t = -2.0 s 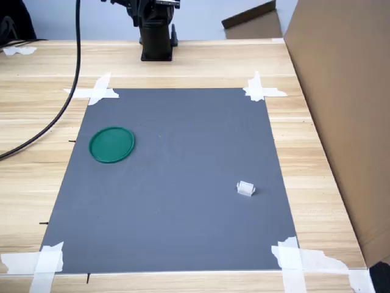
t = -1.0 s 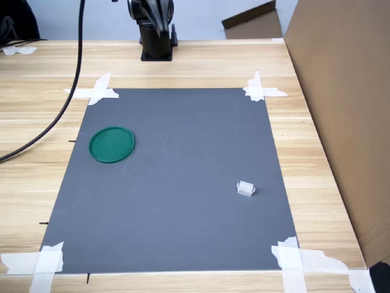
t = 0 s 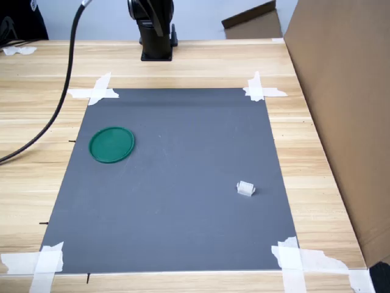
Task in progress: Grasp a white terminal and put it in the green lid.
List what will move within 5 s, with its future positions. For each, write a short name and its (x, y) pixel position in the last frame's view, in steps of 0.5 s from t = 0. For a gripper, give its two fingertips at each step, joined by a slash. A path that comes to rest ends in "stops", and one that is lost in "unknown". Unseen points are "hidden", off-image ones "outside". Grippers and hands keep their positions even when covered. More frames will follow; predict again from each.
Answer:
gripper: (163, 35)/(163, 35) (157, 64)/(157, 64) (157, 90)/(157, 90) (201, 95)/(201, 95) (220, 117)/(220, 117) (243, 124)/(227, 146) (258, 124)/(240, 153) (254, 138)/(244, 168) (254, 154)/(243, 182) (251, 167)/(241, 195) (249, 174)/(241, 200)

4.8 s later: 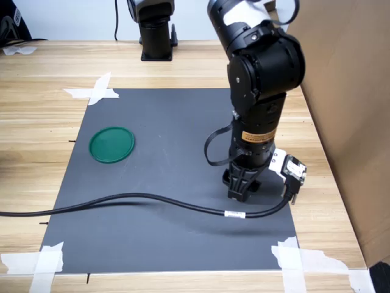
white terminal: hidden hidden hidden (244, 165) (193, 140) (131, 120) (112, 127) (107, 136) stops
gripper: (249, 171)/(240, 198) (249, 176)/(242, 199) (247, 184)/(245, 189) (246, 166)/(244, 171) (192, 135)/(188, 140) (124, 114)/(119, 118) (106, 120)/(101, 124) (109, 136)/(105, 139) (123, 126)/(96, 148) (113, 115)/(113, 115) (33, 11)/(32, 11)

